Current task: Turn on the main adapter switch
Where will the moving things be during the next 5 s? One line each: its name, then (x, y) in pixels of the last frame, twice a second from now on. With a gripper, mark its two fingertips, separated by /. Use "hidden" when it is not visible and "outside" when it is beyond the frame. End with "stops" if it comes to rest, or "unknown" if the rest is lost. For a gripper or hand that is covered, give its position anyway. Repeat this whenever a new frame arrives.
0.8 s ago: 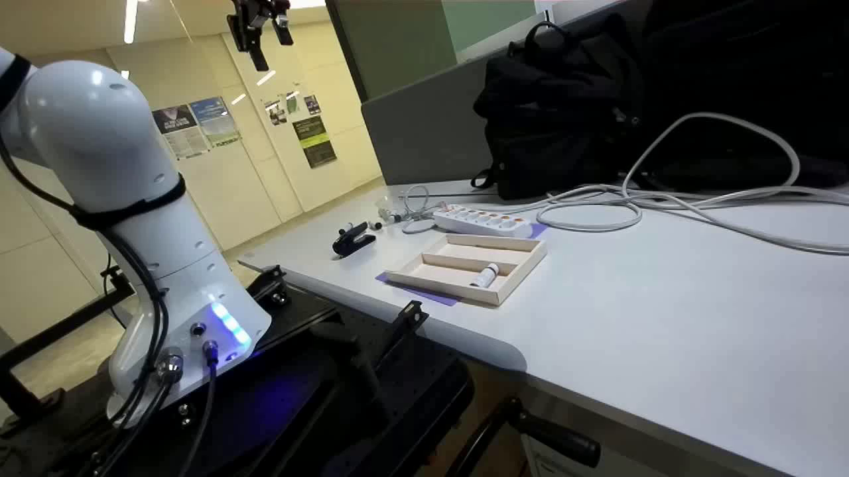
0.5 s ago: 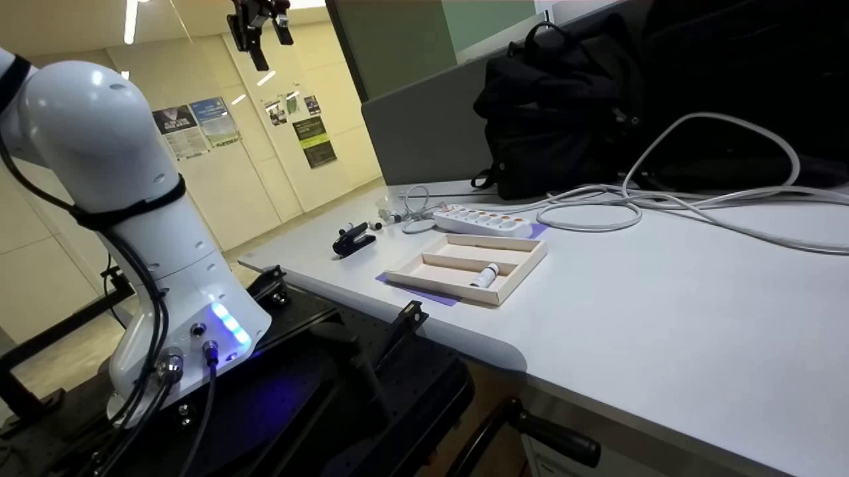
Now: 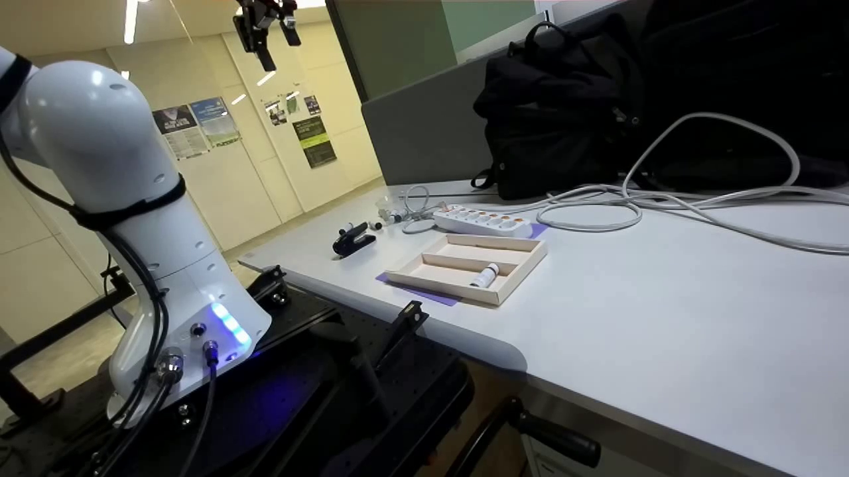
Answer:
black robot gripper: (271, 69)/(296, 44) (334, 102)/(361, 84) (397, 136)/(426, 124) (418, 137)/(443, 128) (435, 152)/(450, 145) (447, 180)/(451, 177) (448, 192)/(452, 191) (450, 203)/(454, 202) stops

